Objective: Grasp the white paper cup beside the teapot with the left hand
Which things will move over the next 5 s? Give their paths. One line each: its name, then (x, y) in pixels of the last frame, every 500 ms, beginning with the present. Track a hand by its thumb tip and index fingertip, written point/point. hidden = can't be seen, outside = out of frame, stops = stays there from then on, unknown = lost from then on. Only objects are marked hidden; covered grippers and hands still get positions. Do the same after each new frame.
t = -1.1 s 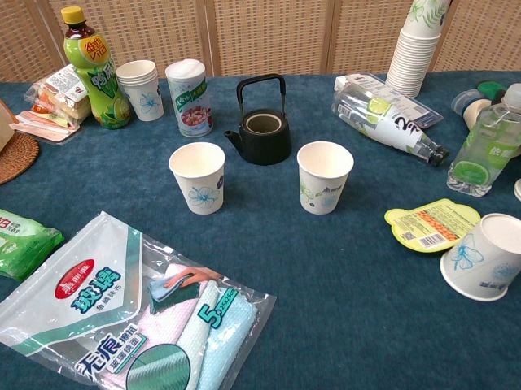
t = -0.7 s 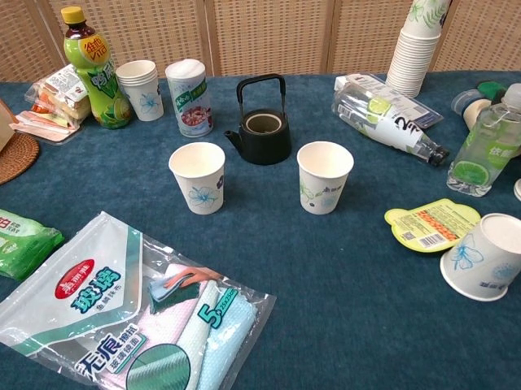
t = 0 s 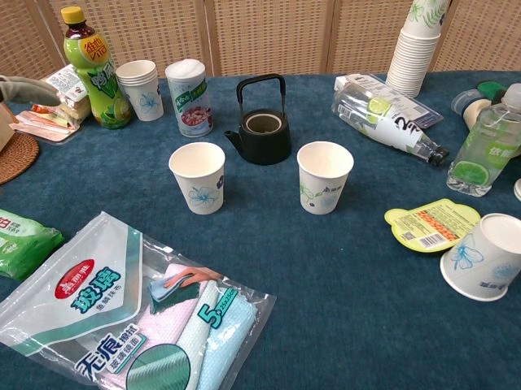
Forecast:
white paper cup with floral print: (199, 178) (199, 178) (199, 178) (198, 178) (200, 176) (193, 172) (169, 171) (158, 168) (160, 155) (171, 146) (175, 144)
left robot hand: (0, 187)/(59, 102) (97, 184)/(152, 110) (161, 186)/(210, 121) (182, 189)/(220, 136) (187, 188)/(213, 143) (181, 186)/(198, 139) (150, 192)/(167, 137) (129, 189)/(161, 128) (140, 173)/(177, 114) (168, 174)/(204, 119) (175, 170)/(204, 125)

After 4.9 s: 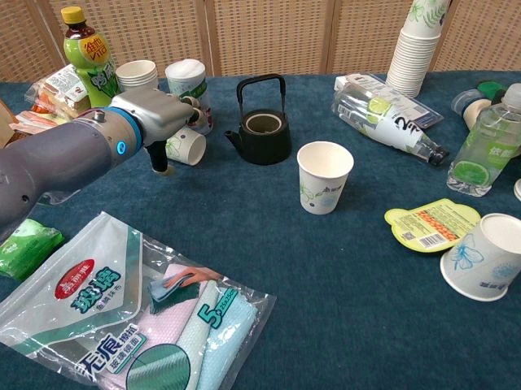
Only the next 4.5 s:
white paper cup with floral print: (175, 143) (174, 148) (177, 148) (179, 157) (184, 167) (183, 178) stops
left robot hand: (173, 171)/(204, 124) (186, 169)/(205, 136) (189, 167)/(204, 134) (194, 165)/(202, 130) (196, 170)/(199, 134) (187, 184)/(193, 136) (129, 174)/(151, 105) (41, 172)/(85, 88) outside outside

